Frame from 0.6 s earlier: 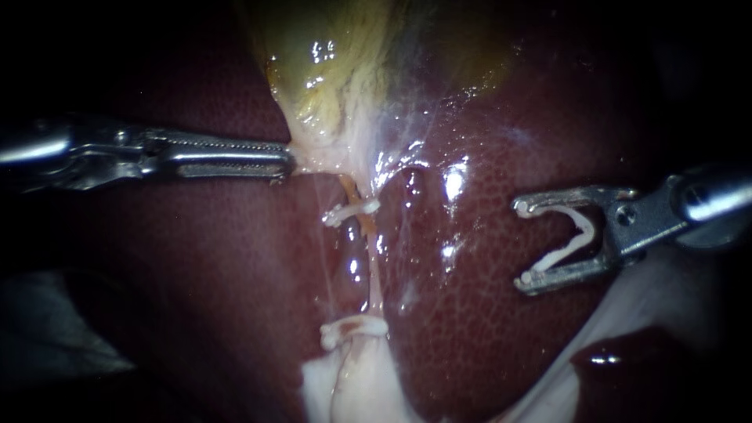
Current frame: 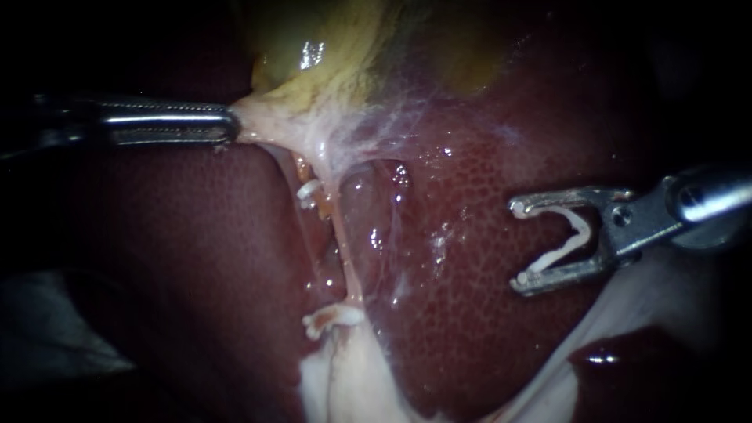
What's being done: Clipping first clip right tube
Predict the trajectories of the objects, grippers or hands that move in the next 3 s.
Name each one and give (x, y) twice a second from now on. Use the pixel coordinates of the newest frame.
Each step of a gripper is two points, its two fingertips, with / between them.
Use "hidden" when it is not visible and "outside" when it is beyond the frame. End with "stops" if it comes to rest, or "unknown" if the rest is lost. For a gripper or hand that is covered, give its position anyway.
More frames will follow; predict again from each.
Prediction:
white surgical clip: (555, 242) (491, 261) (424, 275) (369, 282) (353, 298) (351, 307) (350, 305)
right gripper: (511, 206)/(512, 287) (451, 227)/(448, 303) (390, 244)/(381, 313) (338, 255)/(328, 317) (315, 273)/(313, 333) (310, 294)/(313, 331) (308, 304)/(311, 320)

